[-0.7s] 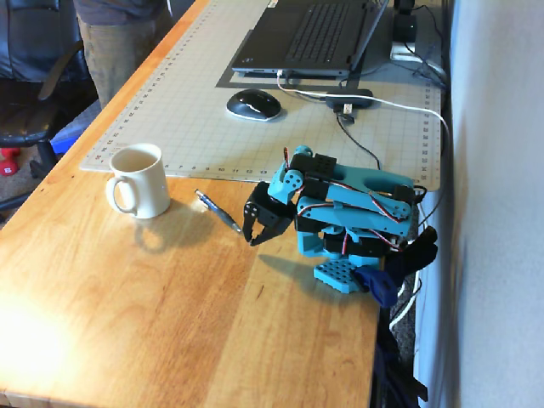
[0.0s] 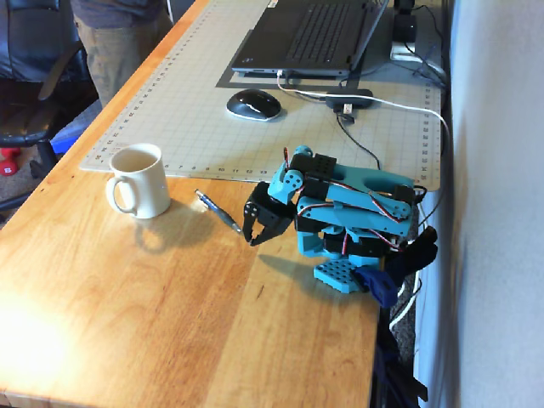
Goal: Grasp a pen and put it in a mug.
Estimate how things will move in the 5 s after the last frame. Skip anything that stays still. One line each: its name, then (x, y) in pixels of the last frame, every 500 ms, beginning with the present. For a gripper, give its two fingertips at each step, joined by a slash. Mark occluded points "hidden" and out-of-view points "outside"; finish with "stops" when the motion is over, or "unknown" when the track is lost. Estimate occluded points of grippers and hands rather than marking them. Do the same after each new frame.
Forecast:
blue and silver pen: (219, 212) (219, 212) (219, 212) (219, 212) (219, 212) (219, 212) (218, 212) (216, 212) (210, 201) (192, 160) (152, 109)
black robot gripper: (252, 245)/(247, 241) (238, 232)/(235, 227) (225, 219)/(222, 214) (218, 208)/(215, 203) (213, 198)/(210, 193) (217, 213)/(218, 201) (217, 217)/(219, 207) (218, 220)/(220, 212) (212, 210)/(213, 203) (193, 169)/(194, 162) (152, 122)/(157, 114)

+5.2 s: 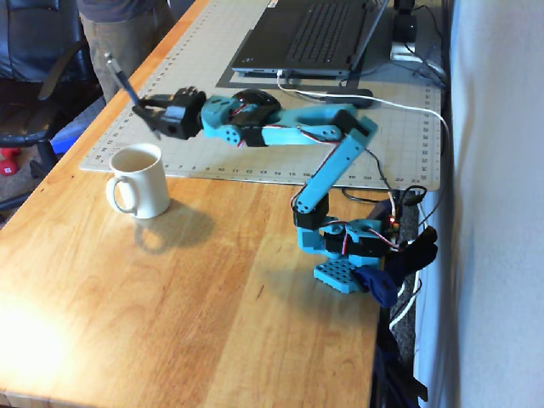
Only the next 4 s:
blue and silver pen: (133, 96) (110, 106) (120, 136) (132, 160) (137, 161) stops
black robot gripper: (133, 110)/(139, 101) (109, 118)/(116, 110) (111, 124)/(121, 114) (112, 122)/(126, 109) (126, 112)/(140, 95) (167, 145)/(171, 129) (206, 190)/(205, 181) (237, 221)/(234, 216) (255, 236)/(251, 232)

